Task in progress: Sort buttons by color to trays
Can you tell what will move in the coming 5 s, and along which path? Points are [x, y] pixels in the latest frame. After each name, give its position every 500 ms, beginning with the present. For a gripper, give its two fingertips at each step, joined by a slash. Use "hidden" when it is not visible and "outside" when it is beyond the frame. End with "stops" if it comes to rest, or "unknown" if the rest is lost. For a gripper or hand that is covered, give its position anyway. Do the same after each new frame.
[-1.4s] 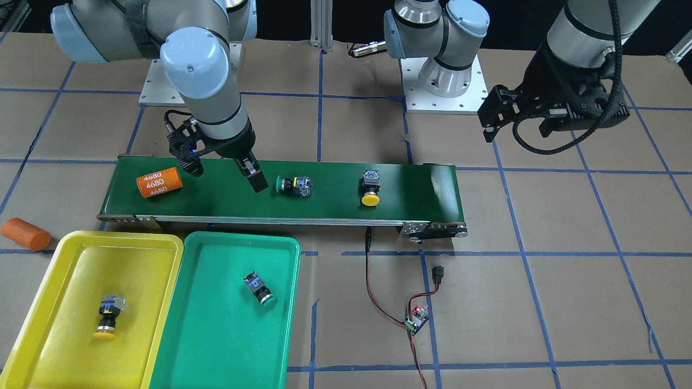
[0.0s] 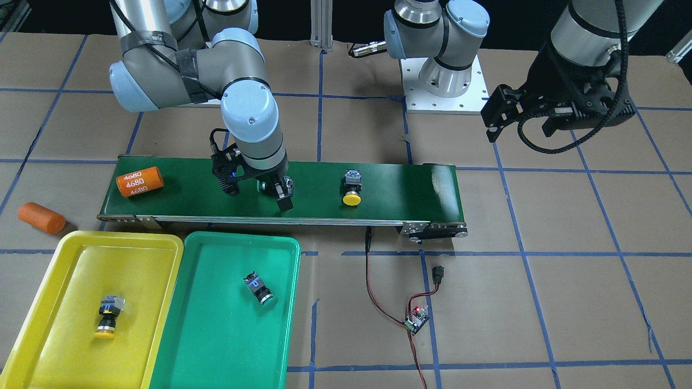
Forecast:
plain orange cylinder: [42, 217] [43, 217] [43, 216] [44, 215] [41, 219] [34, 225] [28, 232] [23, 237] [20, 241] [17, 246] [16, 246]
orange cylinder with white numbers: [140, 182] [132, 181] [124, 180] [117, 180] [102, 184] [82, 191] [63, 197] stops
green push button: [275, 186] [268, 190] [257, 200] [238, 223] [223, 247] [211, 271] [199, 296] [196, 303] stops
yellow push button: [351, 188] [344, 187] [337, 187] [330, 187] [324, 187] [317, 187] [311, 187] [304, 187] [296, 187] [288, 187] [283, 189]
robot's right gripper: [284, 202]/[271, 170] [281, 195]/[275, 182] [273, 195]/[264, 185] [249, 217]/[234, 212] [247, 261]/[231, 260] [247, 264]/[220, 264] [254, 241]/[208, 240] [268, 193]/[226, 185] [288, 178]/[248, 170] [295, 180]/[257, 172] [297, 186]/[259, 178]

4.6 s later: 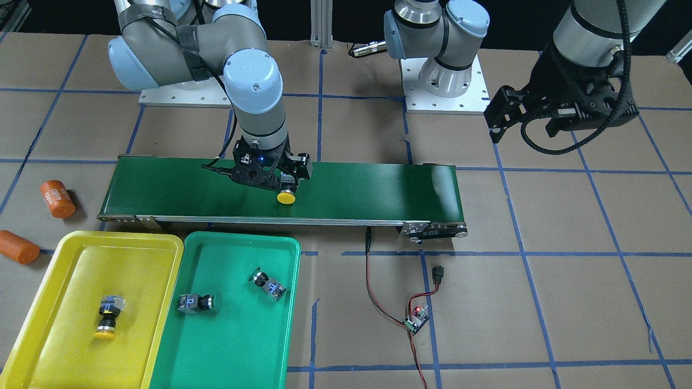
yellow push button: [288, 187] [283, 189] [278, 192] [243, 207] [168, 240] [137, 258] [122, 270] [109, 281] stops
robot's right gripper: [296, 180]/[257, 172] [297, 187]/[260, 179] [289, 190]/[265, 184] [266, 202]/[248, 196] [194, 240]/[175, 232] [140, 260]/[120, 253] [126, 275]/[107, 268] [120, 284]/[83, 269] [122, 251]/[80, 235] [186, 161]/[136, 152] [224, 130]/[174, 124]

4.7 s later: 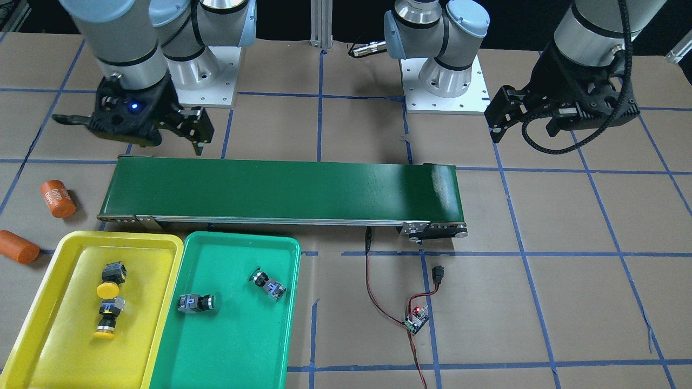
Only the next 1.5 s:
robot's right gripper: [212, 141]/[162, 134] [218, 131]/[169, 124] [195, 124]/[146, 114] [194, 117]/[145, 107]

